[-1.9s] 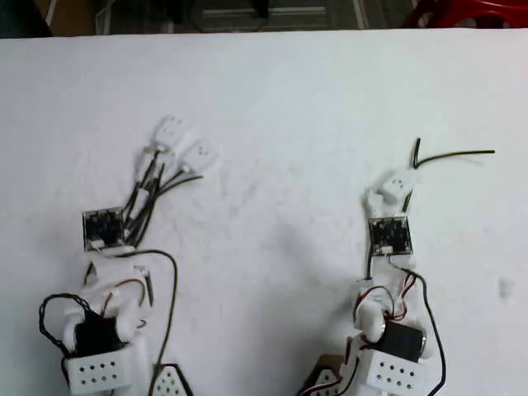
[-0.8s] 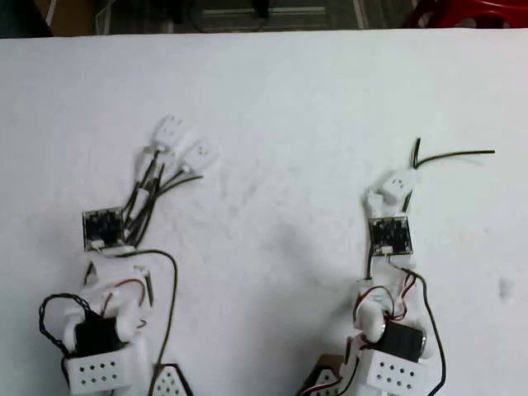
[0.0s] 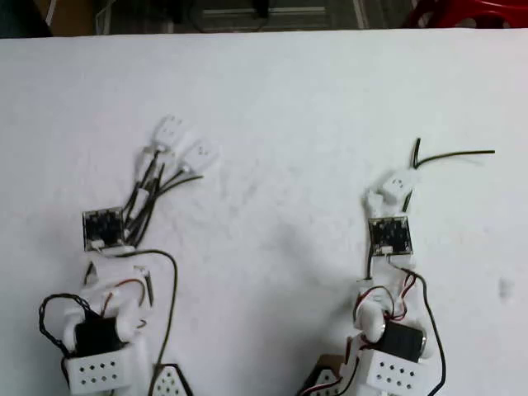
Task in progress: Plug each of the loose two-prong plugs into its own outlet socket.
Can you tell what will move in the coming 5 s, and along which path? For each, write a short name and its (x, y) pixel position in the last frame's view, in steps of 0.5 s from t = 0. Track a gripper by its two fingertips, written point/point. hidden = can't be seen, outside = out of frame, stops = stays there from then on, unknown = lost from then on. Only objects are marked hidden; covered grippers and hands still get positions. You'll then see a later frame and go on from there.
left gripper: (106, 247)/(117, 247) (108, 246)/(120, 245) (104, 232)/(117, 231) (73, 181)/(85, 179) (82, 127)/(98, 130) (120, 125)/(149, 126) (148, 127)/(172, 138) (156, 127)/(176, 143) (154, 111)/(176, 124) (151, 95)/(175, 106) (165, 101)/(190, 110)

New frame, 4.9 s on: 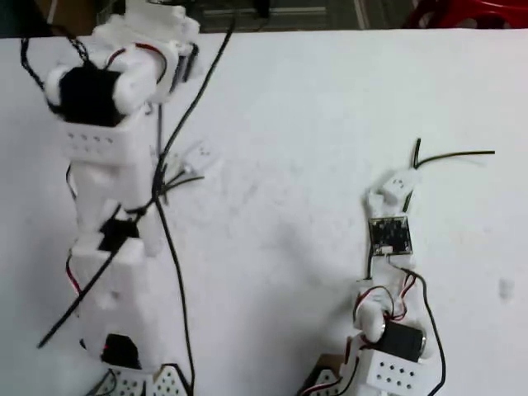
white outlet socket with black cord: hidden (269, 219) (271, 233) (273, 240) stops
left gripper: (149, 82)/(175, 91) (227, 175)/(250, 188) (260, 224)/(283, 241) (206, 187)/(232, 200) (137, 136)/(163, 143) (125, 146)/(147, 151) (137, 157)/(157, 165) (130, 156)/(150, 163) (94, 115)/(115, 119) (57, 74)/(81, 75) (70, 101)/(98, 102)

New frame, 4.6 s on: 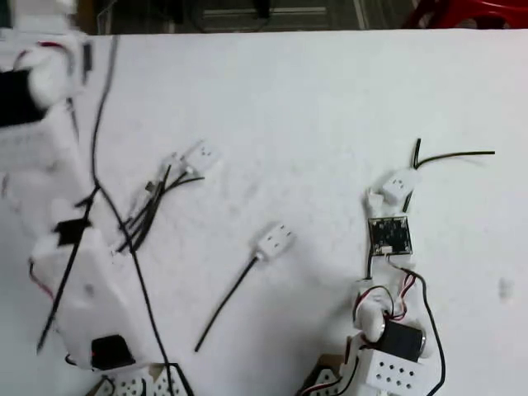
white two-prong plug with black cord: hidden hidden hidden (145, 187) (182, 181) (219, 175) (226, 173) (226, 174) (228, 176) stops
left gripper: (50, 66)/(74, 66) (75, 109)/(104, 110) (101, 153)/(133, 155) (131, 177)/(165, 180) (168, 171)/(200, 177) (205, 165)/(235, 174) (212, 165)/(242, 174) (213, 167)/(241, 175) (215, 169)/(243, 178) (216, 171)/(243, 180) (217, 173)/(243, 182)
right gripper: (382, 257)/(391, 258) (378, 257)/(387, 258) (374, 257)/(383, 257) (372, 257)/(381, 257) (372, 257)/(381, 257) (372, 257)/(381, 257) (371, 241)/(380, 241) (380, 196)/(390, 195) (312, 199)/(321, 195) (251, 179)/(259, 175) (223, 148)/(230, 143)

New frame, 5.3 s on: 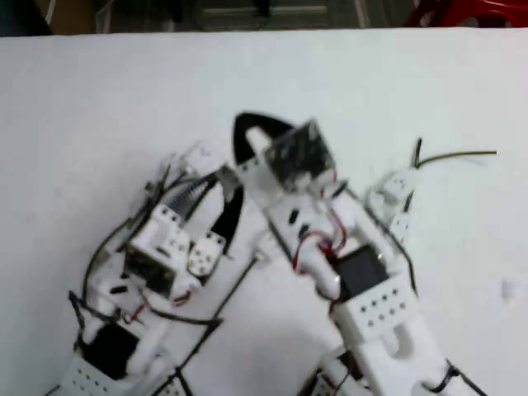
white two-prong plug with black cord: (229, 178) (229, 178) (230, 178) (230, 177) (228, 176) (226, 175) (234, 173) (255, 172) hidden hidden hidden
left gripper: (218, 173)/(243, 184) (219, 173)/(243, 183) (220, 172)/(244, 183) (220, 171)/(243, 182) (218, 170)/(242, 180) (216, 168)/(240, 178) (224, 167)/(247, 176) (245, 165)/(267, 176) (264, 169)/(285, 181) (275, 179)/(295, 194) (275, 199)/(295, 213)
right gripper: (236, 118)/(243, 113) (244, 123)/(252, 118) (252, 128)/(260, 123) (263, 132)/(271, 127) (276, 134)/(284, 129) (289, 136)/(297, 131) (329, 161)/(337, 157) (409, 218)/(418, 219) (418, 252)/(427, 255) (413, 270)/(422, 272) (413, 271)/(422, 273)

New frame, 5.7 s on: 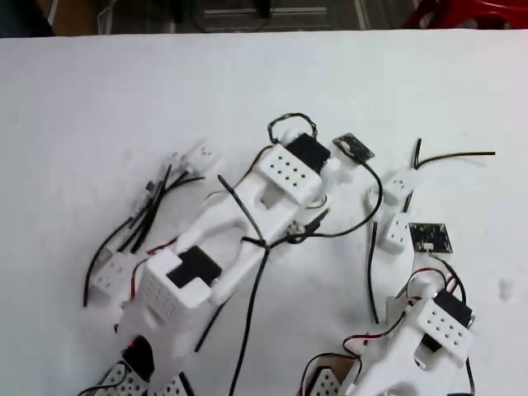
left gripper: (275, 226)/(294, 241) (273, 226)/(292, 240) (268, 222)/(288, 235) (269, 224)/(289, 237) (270, 226)/(289, 238) (266, 235)/(284, 249) (263, 237)/(283, 255) (260, 238)/(282, 261) (260, 229)/(282, 249) (249, 135)/(272, 151) (243, 120)/(264, 132)

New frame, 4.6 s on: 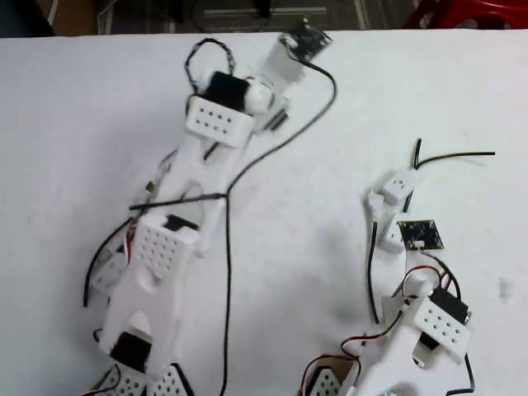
white outlet socket with black cord: hidden hidden (271, 124) (271, 124) (271, 124) (271, 124) hidden (286, 137) (286, 137) hidden hidden
white outlet socket with black cord: hidden hidden hidden (199, 157) (199, 157) (200, 158) hidden (276, 253) (276, 250) hidden hidden
left gripper: (247, 112)/(270, 128) (241, 120)/(264, 134) (229, 123)/(262, 144) (190, 139)/(219, 153) (190, 148)/(219, 163) (195, 151)/(220, 164) (217, 161)/(241, 177) (260, 228)/(280, 247) (270, 242)/(291, 259) (258, 242)/(283, 266) (250, 243)/(277, 272)

